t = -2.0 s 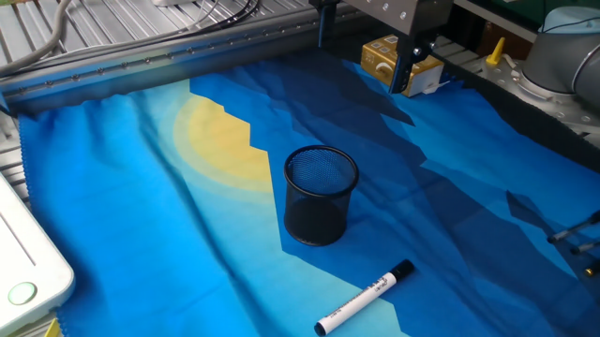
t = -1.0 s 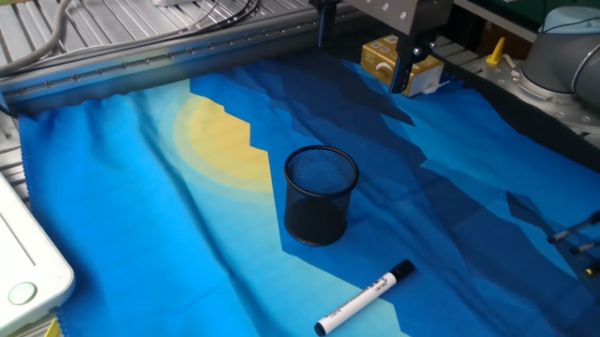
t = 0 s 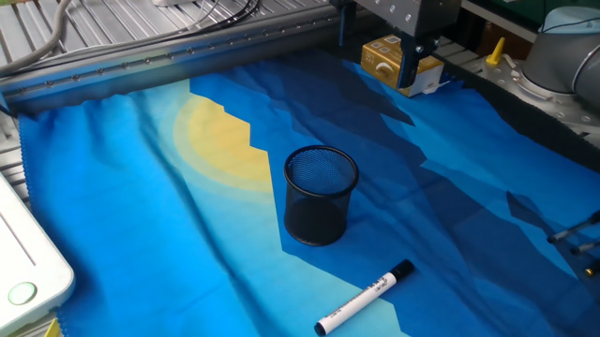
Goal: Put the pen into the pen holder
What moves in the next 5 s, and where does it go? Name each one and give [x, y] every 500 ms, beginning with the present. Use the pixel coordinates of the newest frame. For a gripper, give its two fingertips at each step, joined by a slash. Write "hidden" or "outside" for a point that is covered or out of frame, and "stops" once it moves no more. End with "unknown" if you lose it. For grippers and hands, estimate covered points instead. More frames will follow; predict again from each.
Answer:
gripper: [344, 45]/[404, 87] [352, 50]/[397, 80] [360, 58]/[386, 75] [367, 66]/[376, 70] [367, 69]/[375, 75] [362, 68]/[370, 73] [344, 68]/[352, 72] [344, 69]/[352, 73] [348, 70]/[355, 75] [354, 73]/[361, 77] [346, 66]/[353, 70]

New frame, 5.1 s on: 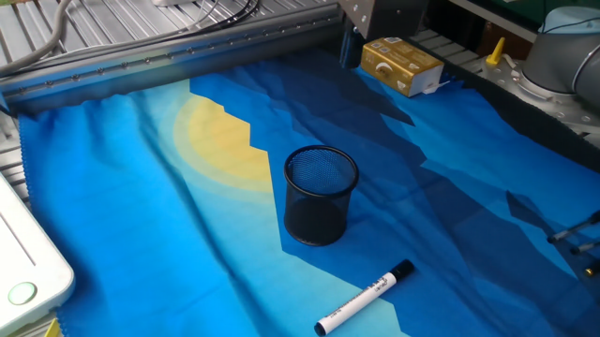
gripper: [344, 65]/[352, 68] [351, 66]/[359, 71] [357, 66]/[365, 71] [360, 67]/[367, 72] [364, 70]/[371, 74] [404, 96]/[413, 103] [460, 128]/[472, 136] [471, 145]/[484, 154] [449, 165]/[461, 174] [426, 182]/[436, 190] [418, 186]/[428, 195]

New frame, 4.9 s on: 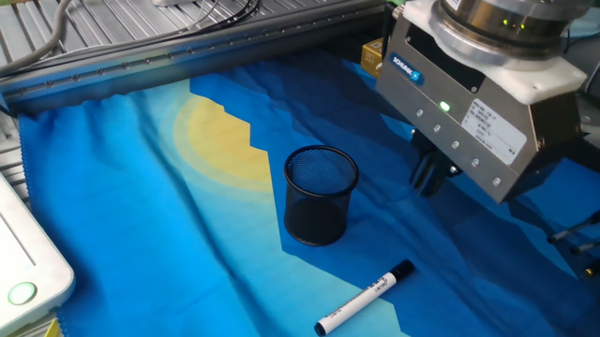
gripper: [415, 186]/[426, 195] [427, 186]/[438, 195] [434, 193]/[457, 211] [433, 194]/[457, 212] [426, 197]/[449, 215] [410, 215]/[433, 235] [398, 233]/[420, 253] [383, 248]/[404, 271] [370, 258]/[395, 285] [365, 268]/[397, 301] [365, 271]/[397, 304]

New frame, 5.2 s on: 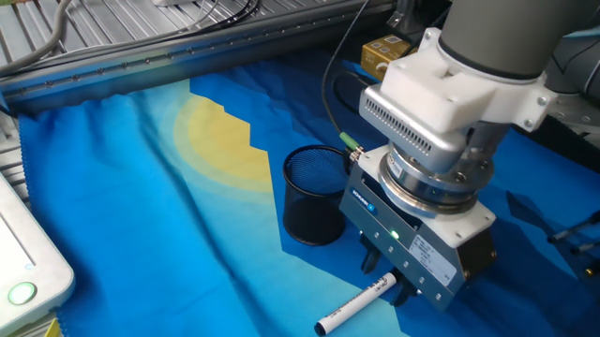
white marker pen with black cap: [365, 298] [365, 298] [365, 298] [365, 298] [363, 297] [360, 296] [360, 288] [362, 264] [369, 229] [373, 196] [376, 160]
black mesh pen holder: [318, 195] [312, 193] [307, 192] stops
gripper: [366, 272]/[397, 305] [364, 273]/[395, 306] [362, 273]/[391, 305] [361, 273]/[387, 302] [368, 280]/[384, 298] [369, 283]/[382, 297] [369, 274]/[383, 288] [374, 249]/[388, 264] [381, 214]/[396, 228] [384, 183]/[399, 196] [386, 147]/[401, 159]

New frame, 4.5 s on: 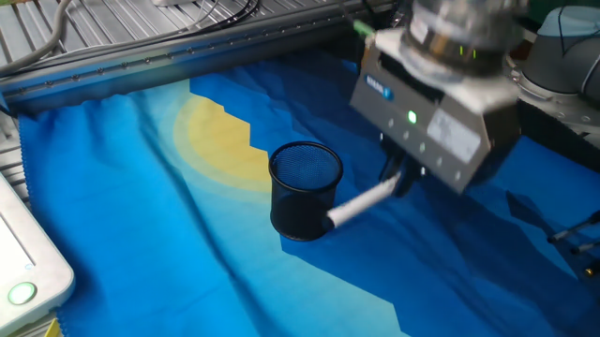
white marker pen with black cap: [373, 196] [376, 160] [376, 130] [373, 106] [369, 111] [365, 115] [362, 117] [361, 123] [359, 133] [360, 140] [368, 131]
gripper: [384, 183]/[399, 196] [386, 147]/[401, 159] [385, 119]/[399, 129] [381, 95]/[394, 105] [377, 99]/[389, 109] [374, 103]/[385, 112] [371, 104]/[383, 114] [371, 111]/[383, 120] [370, 121]/[382, 130] [371, 127]/[383, 137] [381, 117]/[392, 127]

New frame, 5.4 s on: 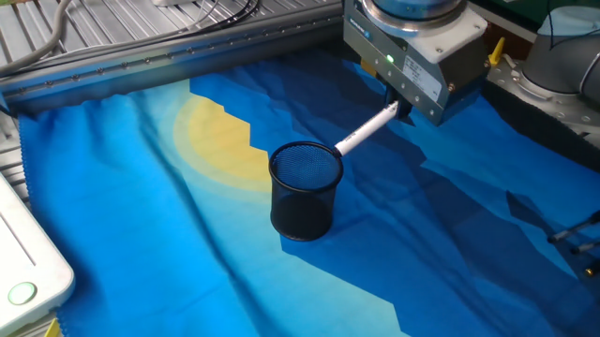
white marker pen with black cap: [374, 124] [379, 131] [380, 135] [370, 145] [347, 154] [345, 153] [352, 138] [371, 110] [387, 96] [395, 103] [407, 103]
gripper: [388, 110]/[400, 119] [394, 115]/[406, 124] [394, 119]/[406, 129] [383, 130]/[396, 140] [361, 140]/[373, 152] [359, 139]/[371, 150] [366, 125]/[378, 136] [383, 94]/[397, 104] [399, 77]/[413, 87] [407, 83]/[421, 93] [419, 82]/[432, 92]

